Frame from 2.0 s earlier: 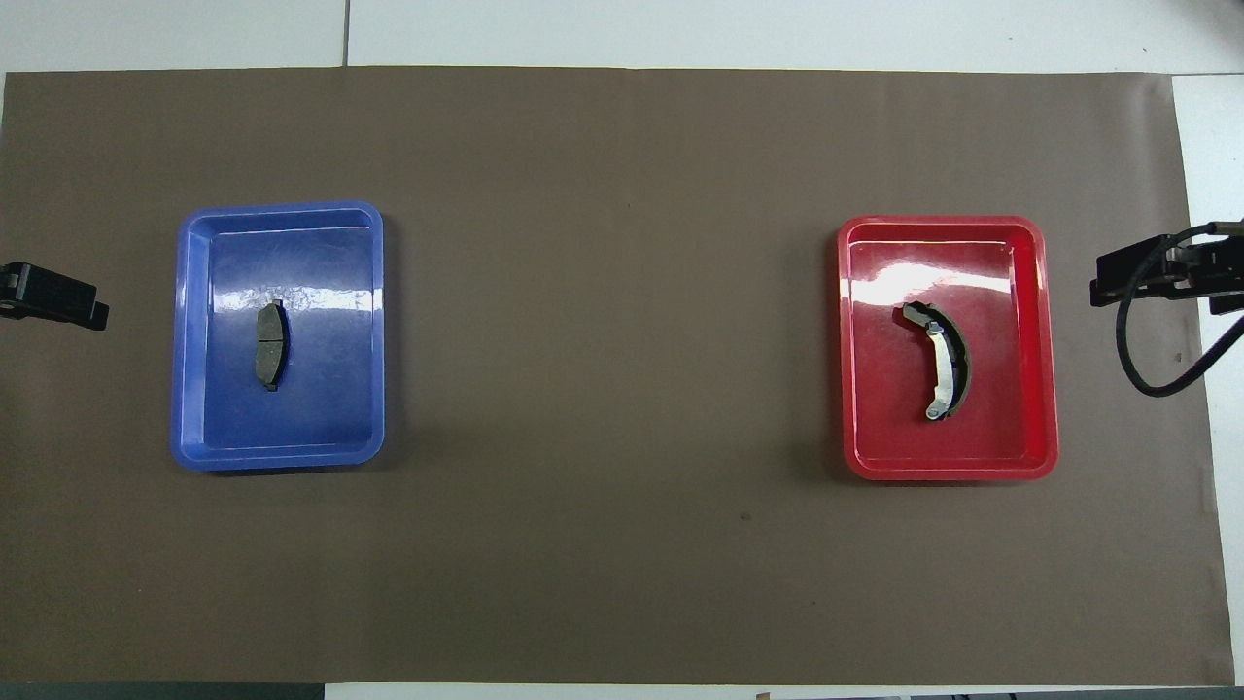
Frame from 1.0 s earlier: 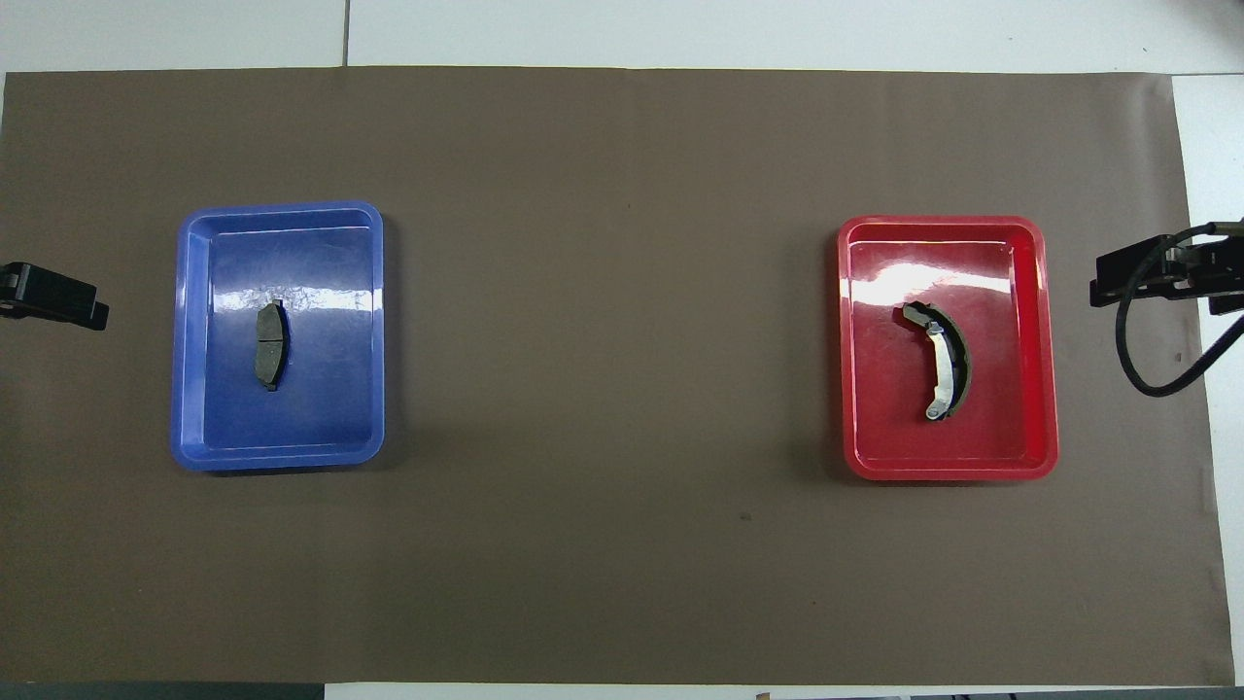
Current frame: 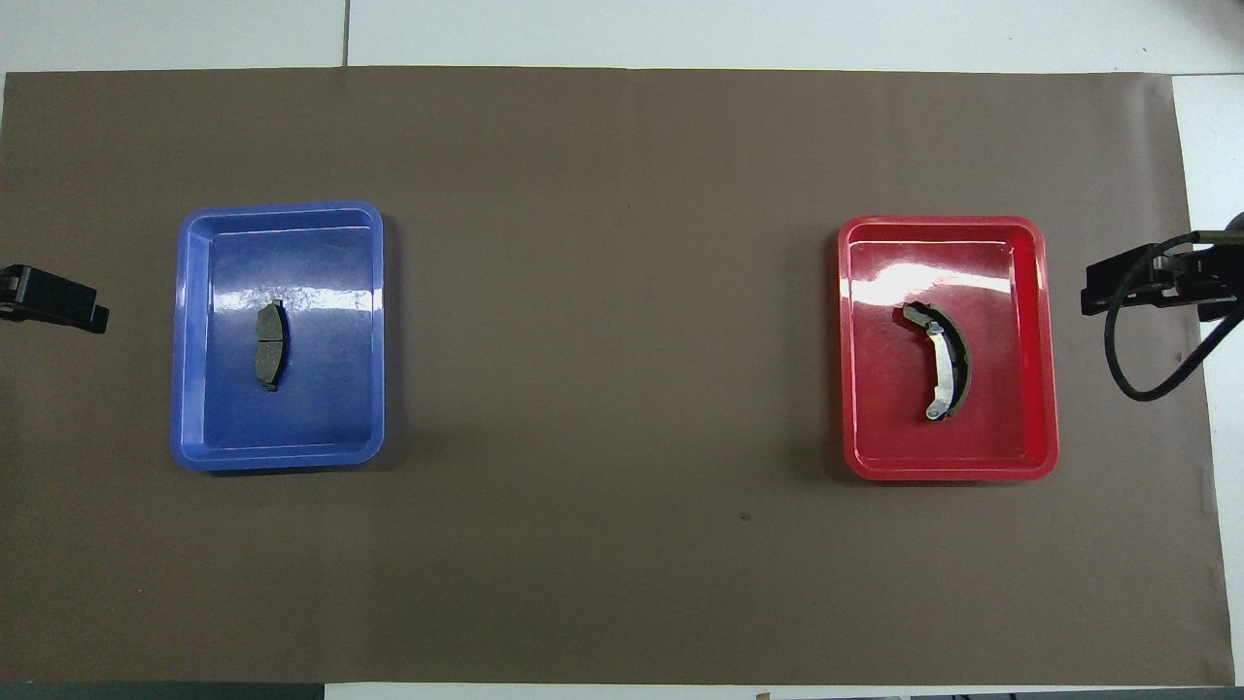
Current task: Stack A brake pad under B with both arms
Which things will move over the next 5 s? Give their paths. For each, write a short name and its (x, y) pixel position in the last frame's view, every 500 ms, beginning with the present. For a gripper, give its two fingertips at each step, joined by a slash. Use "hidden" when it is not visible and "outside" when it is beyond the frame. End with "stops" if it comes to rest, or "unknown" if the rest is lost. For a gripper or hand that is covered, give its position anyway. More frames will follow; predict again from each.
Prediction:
small dark brake pad: (270, 344) (270, 344) (270, 344) (270, 344) (270, 344) (268, 351) (341, 352) (449, 349) (556, 347) (588, 345) (589, 344)
curved brake shoe: (941, 360) (941, 360) (941, 360) (941, 360) (941, 360) (941, 360) (956, 354) (977, 345) (999, 337) (953, 333) (832, 332)
robot's left gripper: (85, 317)/outside (106, 301)/(5, 297) (230, 323)/(150, 316) (277, 334)/(208, 328) (292, 341)/(230, 334) (276, 344)/(247, 342) (335, 318)/(303, 316) (495, 327)/(466, 330) (588, 331)/(560, 334) (615, 330)/(554, 336) (557, 305)/(488, 314)
robot's right gripper: (1204, 306)/(1092, 300) (1096, 314)/(1005, 323) (1024, 325)/(949, 340) (1000, 340)/(933, 354) (989, 346)/(925, 360) (977, 350)/(928, 360) (965, 354)/(934, 360) (994, 340)/(961, 343) (1025, 337)/(987, 339) (990, 328)/(949, 330) (846, 326)/(808, 327)

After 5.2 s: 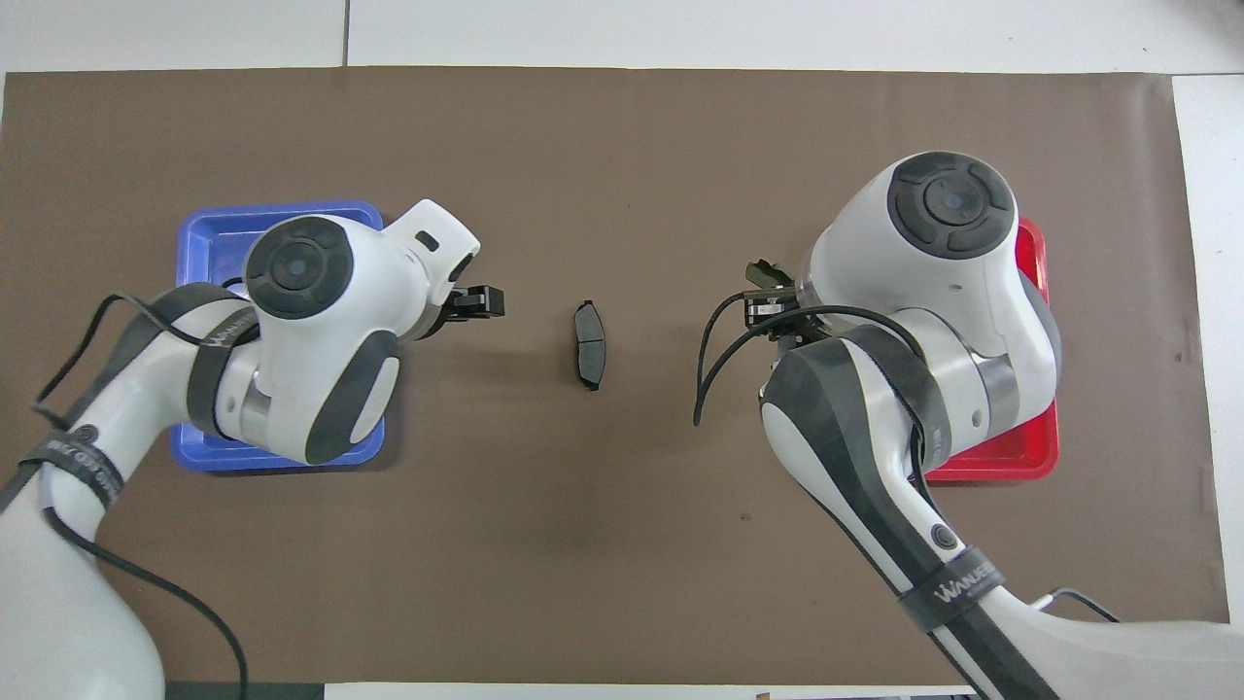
curved brake shoe: (787, 332) (664, 336) hidden hidden (595, 346) stops
robot's left gripper: (479, 303)/(405, 310) (274, 320)/(188, 318) (106, 332)/(4, 320) (109, 328)/(8, 316) (99, 330)/outside stops
robot's right gripper: (816, 330)/(779, 330) (694, 335)/(660, 335) (634, 329)/(602, 329) (628, 339)/(597, 340) (623, 341)/(592, 342) (620, 342)/(589, 343) (620, 342)/(589, 344) (640, 339)/(572, 342) (784, 262)/(706, 247) (986, 239)/(897, 218) (1113, 287)/(1007, 264)

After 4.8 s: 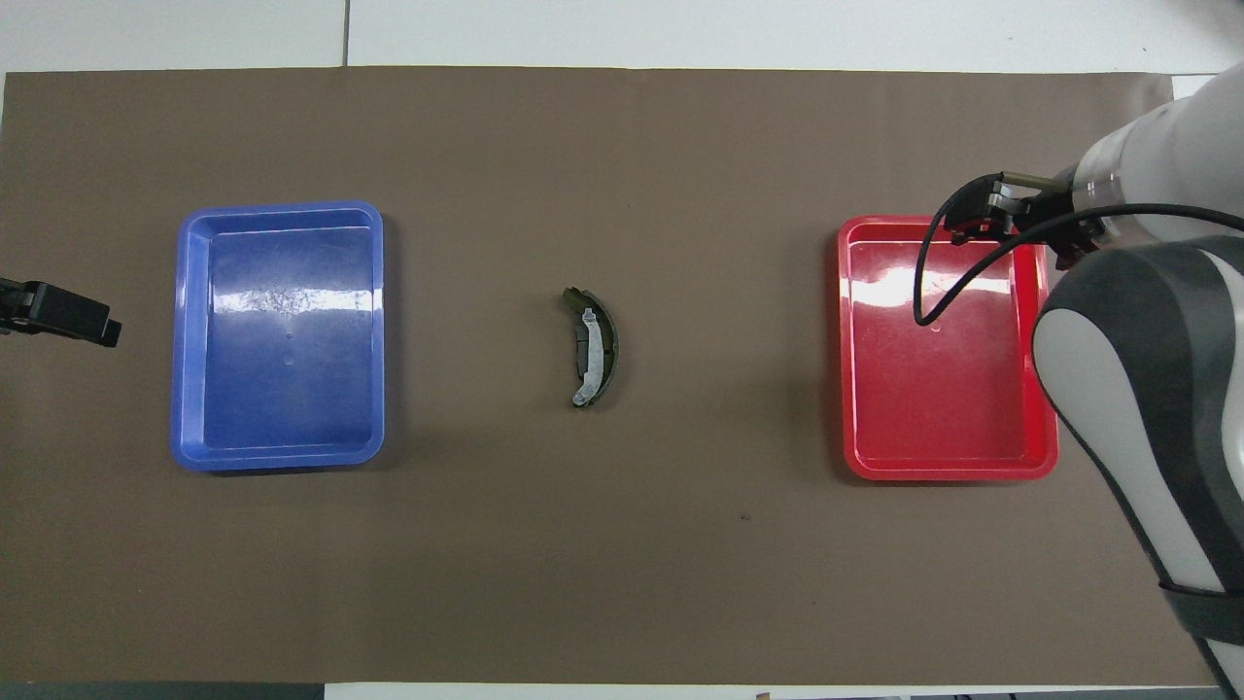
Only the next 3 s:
robot's right gripper: (1061, 257)/(963, 235) (1190, 308)/(1078, 287) (1226, 322)/(1114, 304) (1211, 316)/(1098, 310) (1220, 304)/(1106, 300) stops

